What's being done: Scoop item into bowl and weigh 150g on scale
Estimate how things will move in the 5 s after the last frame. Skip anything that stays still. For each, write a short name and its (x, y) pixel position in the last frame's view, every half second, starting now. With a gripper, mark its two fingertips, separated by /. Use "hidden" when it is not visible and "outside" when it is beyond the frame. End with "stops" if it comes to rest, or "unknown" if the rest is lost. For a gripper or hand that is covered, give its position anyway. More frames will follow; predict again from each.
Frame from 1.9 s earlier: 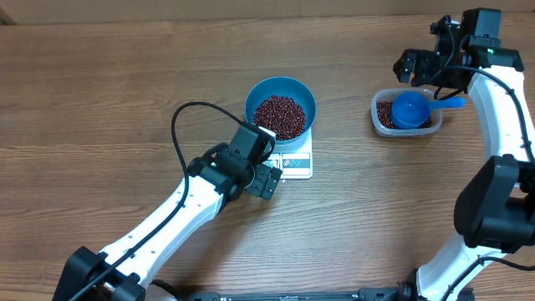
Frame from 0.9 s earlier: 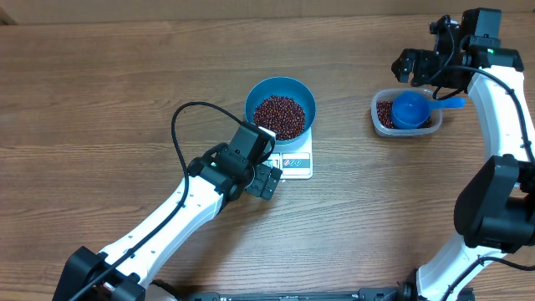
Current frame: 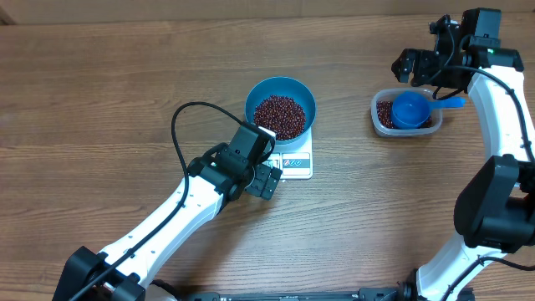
robot's right gripper: (394, 69)/(431, 73) (394, 69)/(431, 72) (388, 52)/(428, 51) (417, 32)/(470, 25) (397, 88)/(443, 84) (369, 148)/(405, 147) (357, 165)/(391, 159) (363, 177)/(397, 176) (369, 180)/(405, 180) (380, 171)/(421, 166) (382, 170)/(424, 165)

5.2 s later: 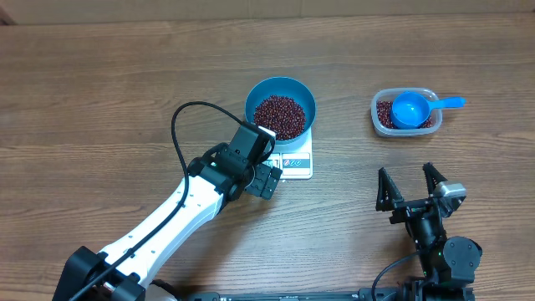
robot's left gripper: (234, 160)/(271, 177) (234, 160)/(271, 177) (233, 160)/(270, 176) (241, 134)/(278, 152) (225, 136)/(267, 157) (201, 153)/(243, 169) (175, 175)/(217, 182) (156, 175)/(201, 179) (148, 175)/(194, 178) stops

